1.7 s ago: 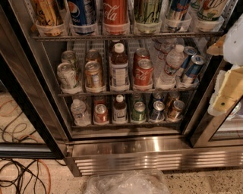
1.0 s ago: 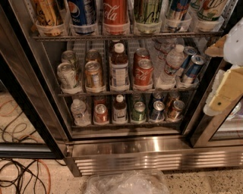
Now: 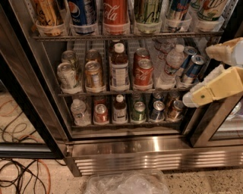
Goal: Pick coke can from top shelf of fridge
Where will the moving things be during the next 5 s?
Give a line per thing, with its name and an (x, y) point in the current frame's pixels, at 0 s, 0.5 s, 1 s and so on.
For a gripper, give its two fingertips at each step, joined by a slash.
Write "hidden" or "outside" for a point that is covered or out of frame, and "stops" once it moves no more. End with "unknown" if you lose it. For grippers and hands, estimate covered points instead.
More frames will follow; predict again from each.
robot gripper: (185, 101)/(207, 50) (178, 99)/(205, 48) (171, 96)/(202, 45) (154, 101)/(193, 48) (147, 97)/(191, 54) (147, 94)/(194, 51) (143, 84)/(194, 46) (138, 70)/(195, 40) (131, 65)/(188, 37) (121, 65)/(177, 35) (111, 64)/(168, 32)

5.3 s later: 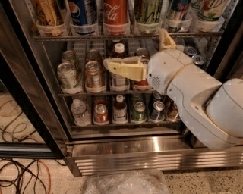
robot gripper: (105, 63)/(162, 30) (98, 61)/(157, 27) (92, 58)/(152, 25) (90, 49)/(152, 23) (98, 43)/(141, 24) (104, 37)/(133, 25) (100, 39)/(137, 23) (103, 34)/(135, 21) (102, 32)/(133, 19) (102, 24)/(130, 12) (102, 21)/(129, 9)

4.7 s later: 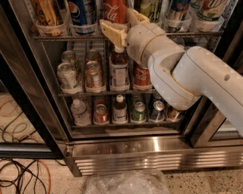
robot gripper: (101, 22)/(129, 10) (102, 20)/(129, 8) (101, 17)/(127, 5) (102, 14)/(128, 4) (102, 13)/(128, 3) (102, 13)/(128, 3) (102, 12)/(128, 3) stops

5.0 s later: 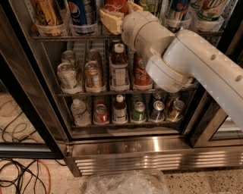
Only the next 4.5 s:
red Coca-Cola can: (117, 10) (117, 10) (117, 9) (117, 6) (117, 1) (116, 5) (116, 16) (117, 27) (120, 39) (124, 51)
robot gripper: (101, 11)/(129, 2) (101, 11)/(129, 2) (102, 9)/(129, 1) (102, 6)/(130, 0) (101, 0)/(130, 0) (100, 4)/(131, 0) (99, 17)/(132, 7) (101, 33)/(132, 18) (104, 47)/(135, 30) (108, 61)/(138, 42)

